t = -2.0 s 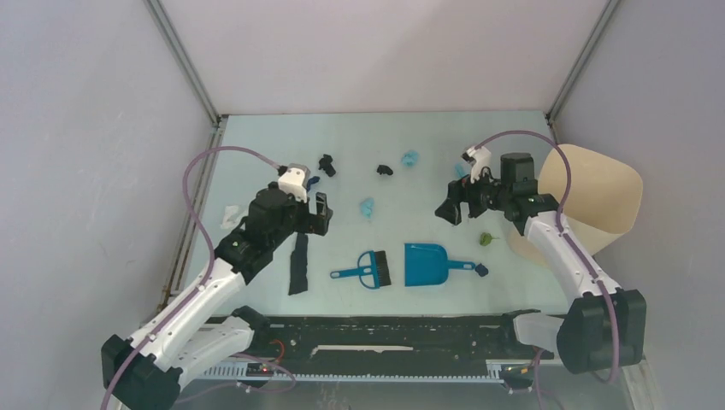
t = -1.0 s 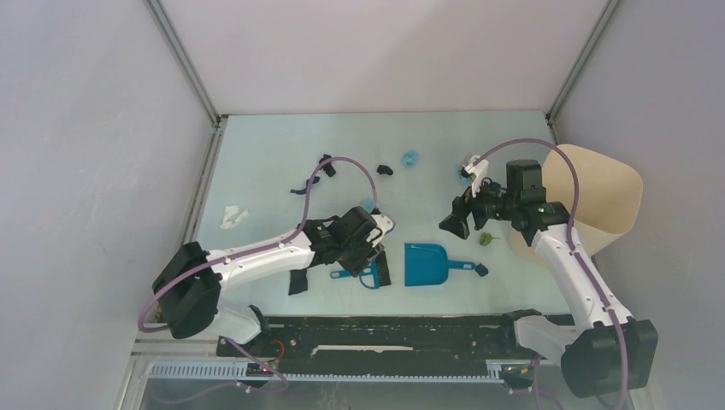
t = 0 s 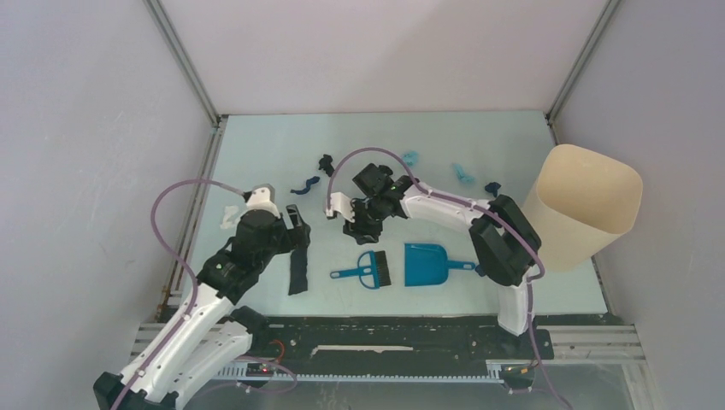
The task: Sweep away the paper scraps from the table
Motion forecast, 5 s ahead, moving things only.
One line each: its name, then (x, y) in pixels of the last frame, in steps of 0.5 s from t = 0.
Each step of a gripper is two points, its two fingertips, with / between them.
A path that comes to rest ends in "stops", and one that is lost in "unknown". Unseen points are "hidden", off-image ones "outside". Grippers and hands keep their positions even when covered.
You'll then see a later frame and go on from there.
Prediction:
blue hand brush: (366, 270) (366, 270) (361, 270) (378, 259) (389, 261) (386, 267) (384, 269) (381, 271) (394, 273) (397, 277) (391, 275)
robot's left gripper: (279, 232)/(307, 226) (270, 232)/(300, 224) (267, 232)/(297, 223) (307, 225)/(328, 222) (348, 241)/(361, 243) (355, 250)/(363, 251) (360, 253)/(363, 253) (362, 256)/(362, 256) (368, 257)/(368, 257) (372, 263)/(372, 263) (367, 258)/(367, 258)
robot's right gripper: (359, 243)/(358, 230) (367, 258)/(365, 247) (366, 252)/(366, 252) (386, 234)/(386, 234) (396, 243)/(396, 243) (392, 247)/(392, 247) (390, 251)/(390, 251) (391, 252)/(391, 246) (398, 258)/(397, 244) (407, 245)/(405, 233) (398, 271)/(394, 260)

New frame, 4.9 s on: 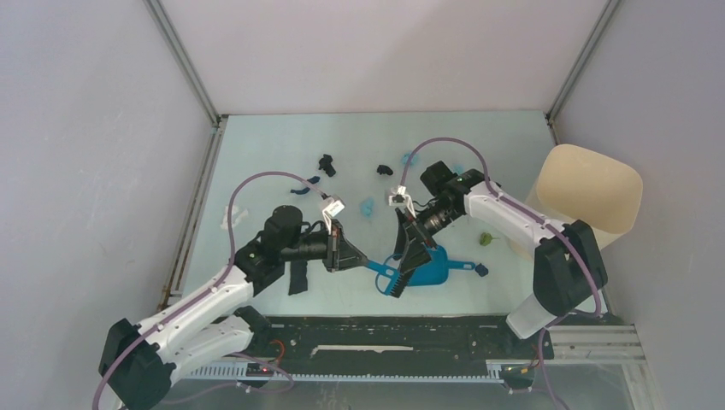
blue hand brush: (391, 275) (389, 271) (391, 280) (392, 282) (392, 282) (383, 272) (351, 242) (349, 240) (349, 241) (352, 242) (405, 232)
blue dustpan: (432, 265) (432, 265) (432, 265) (432, 265) (432, 265) (432, 265) (432, 265) (432, 265) (431, 263) (431, 245) (434, 187)
robot's left gripper: (368, 260)/(368, 260) (365, 257)/(368, 261) (365, 272)/(366, 274) (364, 274)/(366, 276) (365, 276)/(365, 276) (360, 270)/(360, 270) (334, 245)/(334, 245) (333, 244)/(333, 244) (333, 245)/(333, 245) (334, 245)/(334, 245) (383, 235)/(383, 235)
robot's right gripper: (399, 270)/(394, 258) (398, 267)/(398, 267) (400, 279)/(400, 279) (402, 278)/(402, 278) (402, 278)/(402, 278) (425, 236)/(427, 223) (453, 268)/(457, 250) (457, 268)/(458, 251) (460, 269)/(460, 257) (461, 261)/(461, 261) (458, 209)/(458, 209)

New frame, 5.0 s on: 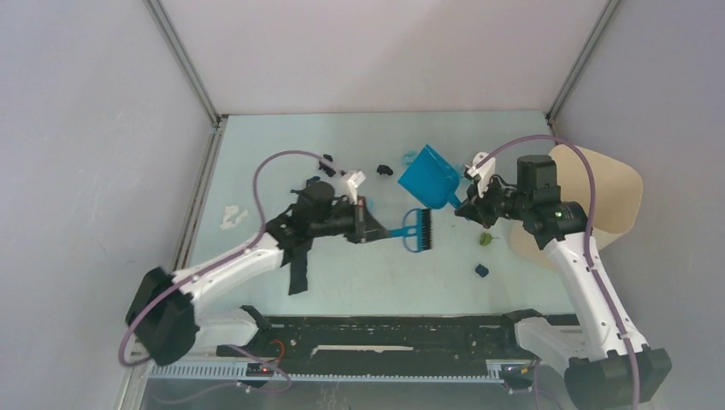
blue hand brush: (411, 231) (496, 252) (515, 272) (488, 267) (415, 219) (449, 170) (483, 151) (472, 183) (415, 198) (472, 203) (473, 239)
blue dustpan: (434, 181) (437, 158) (439, 161) (437, 167) (438, 167) (453, 160) (455, 160) (455, 161) (447, 165) (449, 163) (453, 160)
small dark blue paper scrap: (481, 270) (481, 270) (481, 270) (471, 267) (411, 254) (398, 251) stops
elongated light blue paper scrap: (462, 173) (462, 173) (462, 173) (462, 173) (462, 173) hidden hidden hidden (406, 174) hidden (406, 178)
robot's left gripper: (389, 234)/(389, 234) (471, 248)/(471, 248) (497, 264)/(497, 264) (473, 265)/(473, 265) (383, 218)/(383, 218) (431, 171)/(431, 171) (477, 160)/(477, 160) (465, 192)/(465, 192) (400, 204)/(400, 204) (464, 200)/(464, 200) (458, 238)/(458, 238)
robot's right gripper: (458, 208)/(458, 208) (457, 189)/(457, 189) (458, 194)/(458, 194) (455, 199)/(455, 199) (457, 199)/(457, 199) (471, 193)/(471, 193) (472, 193)/(472, 193) (469, 194)/(469, 194) (463, 196)/(463, 196) (465, 195)/(465, 195) (469, 193)/(469, 193)

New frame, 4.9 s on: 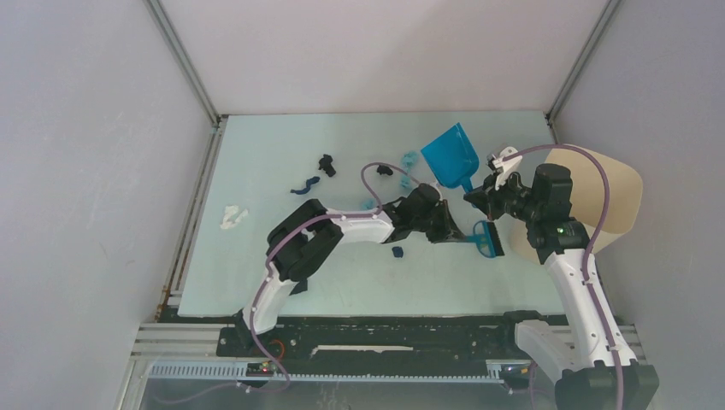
blue hand brush: (484, 239) (399, 237) (345, 204) (323, 201) (346, 186) (353, 196) (376, 225) (398, 230) (407, 202) (390, 194) (392, 191)
blue dustpan: (453, 160) (449, 163) (432, 221) (439, 271) (434, 274) (428, 273) (419, 268) (415, 262) (427, 255) (440, 252) (444, 251)
green paper scrap: (484, 239) (398, 241) (383, 243) (381, 243) (381, 243) (381, 243) (381, 243) (400, 263) (410, 250) (420, 243) (424, 238)
small dark blue paper scrap: (398, 251) (394, 253) (395, 255) (395, 255) (395, 255) (395, 255) (393, 254) (413, 264) (425, 257) (437, 250) (442, 246)
crumpled light blue paper scrap: (367, 207) hidden (367, 207) (367, 207) (367, 207) (367, 207) (386, 233) (417, 253) (429, 244) (435, 235) (437, 230)
robot's left gripper: (464, 238)/(464, 238) (385, 238)/(385, 238) (336, 208)/(336, 208) (324, 197)/(324, 197) (348, 180)/(348, 180) (362, 193)/(362, 193) (375, 220)/(375, 220) (395, 229)/(395, 229) (395, 191)/(395, 191) (381, 180)/(381, 180) (393, 187)/(393, 187)
robot's right gripper: (469, 193)/(469, 193) (464, 194)/(464, 194) (460, 240)/(460, 240) (473, 276)/(473, 276) (468, 281)/(468, 281) (461, 281)/(461, 281) (450, 276)/(450, 276) (447, 273)/(447, 273) (459, 266)/(459, 266) (475, 265)/(475, 265) (475, 265)/(475, 265)

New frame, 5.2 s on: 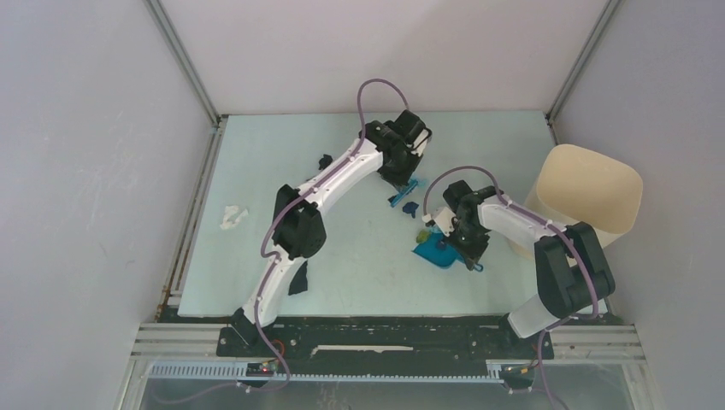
blue hand brush: (402, 191) (421, 206) (427, 211) (428, 204) (407, 189) (367, 195) (359, 225) (359, 233) (360, 240) stops
blue dustpan: (442, 250) (438, 242) (437, 238) (437, 233) (439, 220) (444, 208) (448, 209) (471, 189) (515, 175) (569, 174) (608, 177)
green paper scrap: (423, 236) (420, 229) (427, 238) (426, 232) (429, 220) (435, 214) (440, 218) (461, 201) (502, 184) (553, 179) (595, 181)
small dark blue paper scrap: (441, 245) (438, 237) (438, 236) (438, 231) (442, 222) (449, 214) (456, 218) (478, 203) (520, 189) (571, 186) hidden
pointed dark blue paper scrap: (410, 210) (420, 216) (433, 226) (434, 220) (436, 209) (440, 200) (445, 202) (468, 185) (514, 171) (570, 169) hidden
crumpled light blue paper scrap: (436, 229) (435, 223) hidden hidden (448, 208) (454, 200) (461, 200) (486, 184) (532, 170) hidden hidden
robot's left gripper: (403, 190)/(403, 190) (419, 206)/(419, 206) (422, 206)/(422, 206) (423, 198)/(423, 198) (409, 175)/(409, 175) (350, 204)/(350, 204) (352, 226)/(352, 226) (351, 232)/(351, 232) (351, 239)/(351, 239) (354, 245)/(354, 245) (353, 245)/(353, 245)
robot's right gripper: (472, 264)/(472, 264) (468, 256)/(468, 256) (466, 256)/(466, 256) (465, 250)/(465, 250) (467, 238)/(467, 238) (474, 217)/(474, 217) (484, 230)/(484, 230) (507, 220)/(507, 220) (543, 206)/(543, 206) (594, 220)/(594, 220) (651, 210)/(651, 210)

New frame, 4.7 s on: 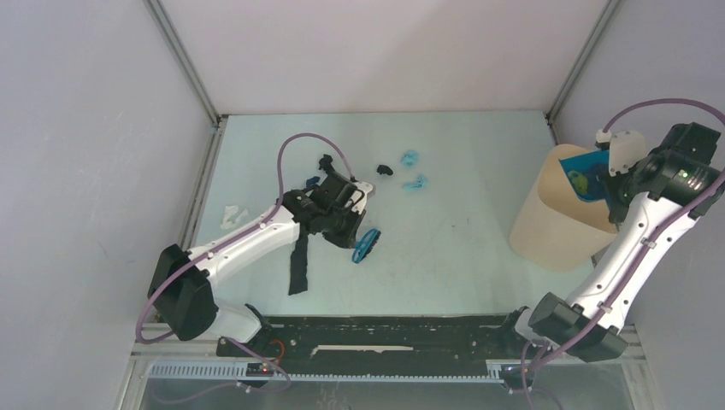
blue hand brush: (362, 245) (361, 244) (360, 243) (359, 242) (351, 235) (317, 238) (277, 246) (317, 249) hidden hidden (274, 200)
blue dustpan: (592, 177) (622, 177) (640, 160) (627, 159) (539, 143) (468, 186) (417, 262) stops
green paper scrap: (578, 181) (610, 181) hidden hidden hidden hidden hidden hidden hidden hidden hidden
long black paper strip: (299, 264) (299, 264) (299, 264) (299, 264) (299, 264) (299, 264) (303, 264) (329, 269) (344, 271) stops
robot's left gripper: (354, 245)/(354, 245) (352, 244)/(352, 244) (350, 243)/(350, 243) (351, 244)/(351, 244) (350, 242)/(350, 242) (309, 219)/(309, 219) (276, 243)/(276, 243) (312, 251)/(312, 251) (306, 217)/(306, 217) (256, 195)/(256, 195) (260, 205)/(260, 205)
robot's right gripper: (620, 218)/(620, 218) (672, 195)/(672, 195) (686, 169)/(686, 169) (691, 175)/(691, 175) (642, 151)/(642, 151) (479, 206)/(479, 206) (452, 272)/(452, 272) stops

